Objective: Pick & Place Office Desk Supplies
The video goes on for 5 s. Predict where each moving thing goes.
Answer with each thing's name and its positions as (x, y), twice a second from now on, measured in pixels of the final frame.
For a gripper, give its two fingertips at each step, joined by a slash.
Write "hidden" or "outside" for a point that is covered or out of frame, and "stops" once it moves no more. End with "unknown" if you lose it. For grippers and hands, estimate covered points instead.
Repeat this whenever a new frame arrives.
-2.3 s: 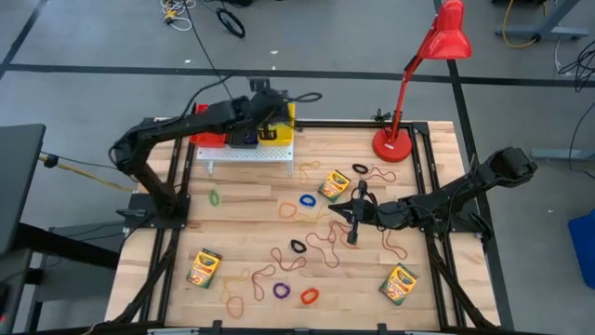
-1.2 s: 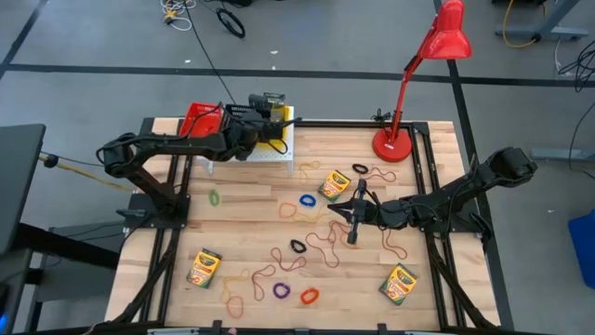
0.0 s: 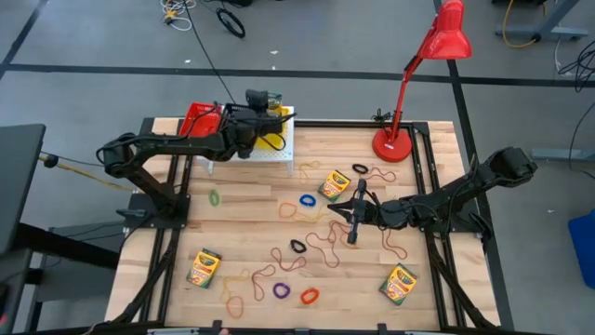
robot's left gripper: (266, 92)/(266, 96) (260, 84)/(261, 87) (218, 121)/(218, 121) (212, 122)/(212, 122) (220, 123)/(220, 123) (218, 126)/(218, 126) (222, 129)/(223, 129) (215, 126)/(217, 127) (226, 120)/(226, 121) (260, 183)/(260, 183) (281, 208)/(281, 210)
robot's right gripper: (328, 207)/(328, 206) (328, 207)/(328, 206) (327, 208)/(327, 208) (327, 208)/(327, 208) (327, 208)/(327, 208) (327, 208)/(327, 208) (327, 208)/(327, 208) (327, 208)/(327, 208) (327, 212)/(327, 212) (336, 219)/(336, 218) (353, 239)/(355, 234)

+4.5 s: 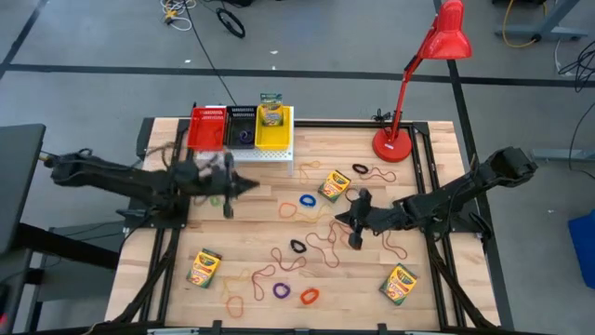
orange rubber band: (351, 240) (351, 240) (351, 240) (351, 240) (351, 240) (350, 240) (347, 237) (335, 224) (326, 216) (321, 212) (306, 201)
robot's left gripper: (260, 183)/(260, 183) (281, 208)/(281, 210) (301, 212)/(301, 219) (310, 215)/(310, 226) (309, 218)/(309, 220) (306, 225)/(306, 227) (307, 222)/(307, 228) (313, 219)/(314, 231) (316, 210)/(319, 223) (319, 207)/(320, 213) (311, 202)/(311, 202)
robot's right gripper: (336, 219)/(336, 218) (353, 239)/(355, 234) (349, 230)/(349, 230) (348, 232)/(348, 230) (349, 235)/(351, 230) (350, 236)/(351, 232) (349, 234)/(349, 233) (334, 215)/(334, 215) (326, 207)/(326, 207) (323, 208)/(323, 208) (324, 216)/(329, 207)

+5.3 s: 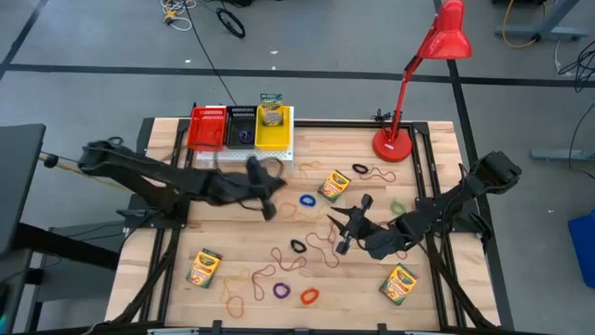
orange rubber band: (287, 185) (238, 139) (214, 130) (213, 135) stops
green hair tie: (398, 207) (398, 207) (398, 207) (398, 207) (398, 207) (398, 207) (398, 207) hidden hidden (328, 218) (321, 227)
robot's left gripper: (287, 181)/(287, 181) (227, 131)/(228, 131) (206, 118)/(206, 118) (204, 125)/(212, 129) (223, 141)/(225, 144) (258, 185)/(258, 186) (275, 201)/(275, 202) (293, 212)/(293, 213) (294, 215)/(294, 215) (294, 211)/(294, 214) (310, 219)/(308, 234)
robot's right gripper: (328, 215)/(331, 208) (329, 212)/(329, 211) (329, 212)/(329, 211) (328, 215)/(328, 214) (326, 213)/(327, 211) (323, 210)/(323, 210) (348, 215)/(349, 213) (387, 209)/(394, 205) (391, 207)/(396, 204) (355, 211)/(356, 210) (320, 236)/(319, 235)

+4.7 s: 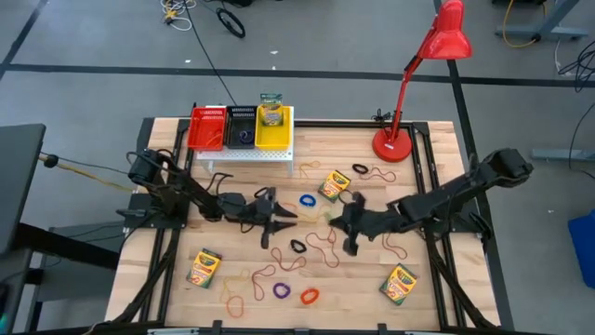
green hair tie: (328, 218) (317, 233) (317, 234) (305, 212) (262, 160) (238, 119) (240, 122) stops
robot's left gripper: (298, 217)/(297, 225) (316, 224)/(311, 240) (321, 231)/(318, 239) (309, 209)/(309, 210) (251, 147)/(251, 148) (235, 117)/(236, 118) (235, 113)/(241, 119) (266, 166)/(266, 169) (282, 210)/(282, 213) (290, 215)/(291, 222) (291, 212)/(293, 220)
robot's right gripper: (328, 223)/(328, 222) (320, 240)/(319, 238) (320, 244)/(319, 243) (322, 244)/(321, 234) (326, 234)/(326, 230) (326, 232)/(326, 232) (326, 232)/(326, 231) (324, 221)/(324, 221) (318, 224)/(318, 224) (336, 217)/(336, 217) (338, 220)/(338, 220)

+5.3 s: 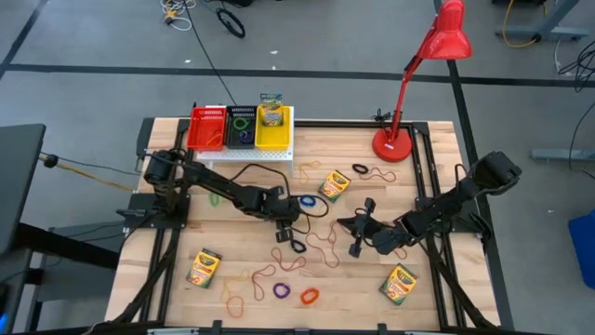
orange rubber band: hidden hidden hidden hidden (241, 158) (225, 142) (210, 126) stops
robot's left gripper: (291, 213)/(292, 218) (294, 209)/(296, 215) (296, 214)/(296, 214) (282, 199)/(282, 199) (240, 152)/(240, 152) (218, 130)/(218, 130) (209, 122)/(210, 123) (208, 123)/(215, 128) (255, 165)/(257, 169) (292, 208)/(292, 210) (297, 237)/(297, 241)

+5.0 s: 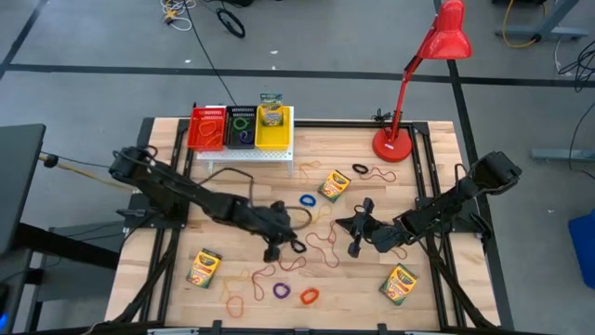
blue hair tie: (308, 200) (308, 200) (308, 200) (308, 200) hidden (308, 202) (302, 205) (279, 193) (254, 141) (243, 125) (242, 130)
robot's left gripper: (297, 237)/(297, 241) (294, 243)/(293, 251) (253, 261)/(253, 262) (274, 234)/(274, 236) (307, 206)/(308, 213) (305, 203)/(305, 209) (296, 207)/(296, 208) (274, 192)/(274, 194) (242, 129)/(242, 130) (239, 124)/(243, 128) (259, 147)/(261, 150)

